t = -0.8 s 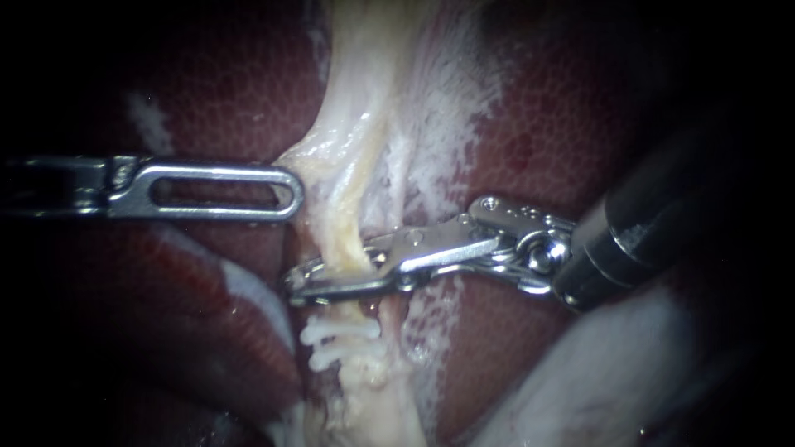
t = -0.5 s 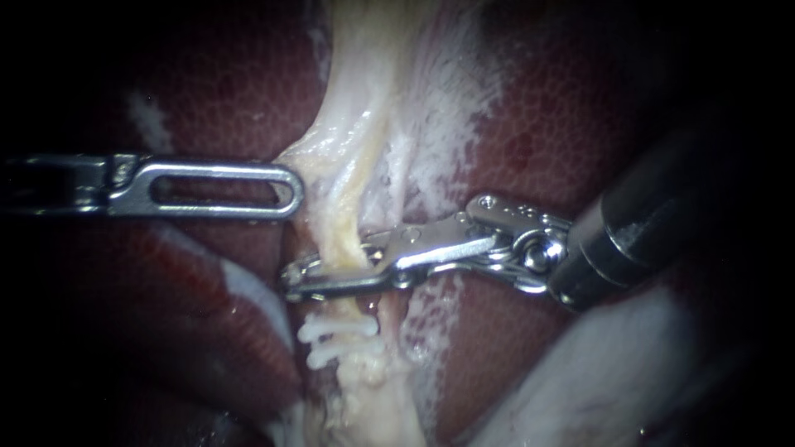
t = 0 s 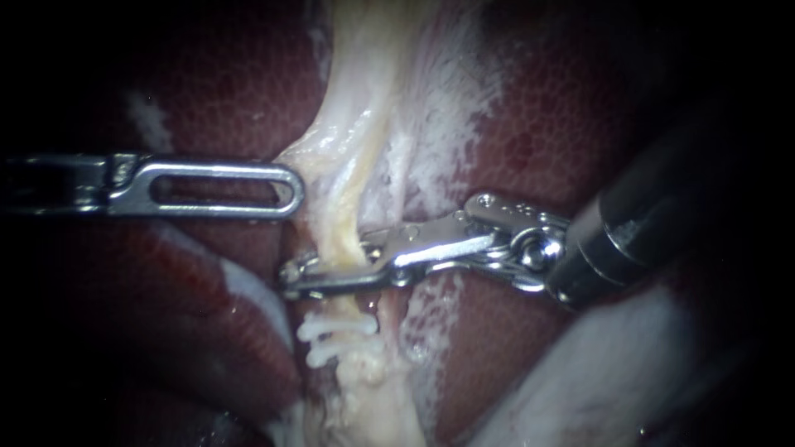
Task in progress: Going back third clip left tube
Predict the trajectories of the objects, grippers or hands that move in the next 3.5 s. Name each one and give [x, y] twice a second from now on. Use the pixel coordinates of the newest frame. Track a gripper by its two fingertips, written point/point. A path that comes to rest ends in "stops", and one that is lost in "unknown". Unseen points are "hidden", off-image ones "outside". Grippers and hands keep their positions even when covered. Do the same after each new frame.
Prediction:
white surgical clip: [332, 272] [334, 267] [335, 271] [336, 273] [337, 273] [348, 273] [364, 271] [369, 271]
pale yellowish duct: [343, 238] [343, 236] [344, 237] [345, 238] [346, 238] [356, 239] [373, 241] [379, 241]
left gripper: [303, 190]/[298, 195] [303, 190]/[298, 195] [301, 190]/[297, 194] [300, 190]/[296, 194] [301, 191]/[296, 194] [315, 198]/[310, 202] [340, 208]/[335, 212] [352, 209]/[347, 212]
right gripper: [284, 269]/[286, 292] [291, 252]/[311, 330] [356, 240]/[377, 319] [420, 224]/[441, 307] [467, 206]/[486, 294] [479, 200]/[499, 288] stops

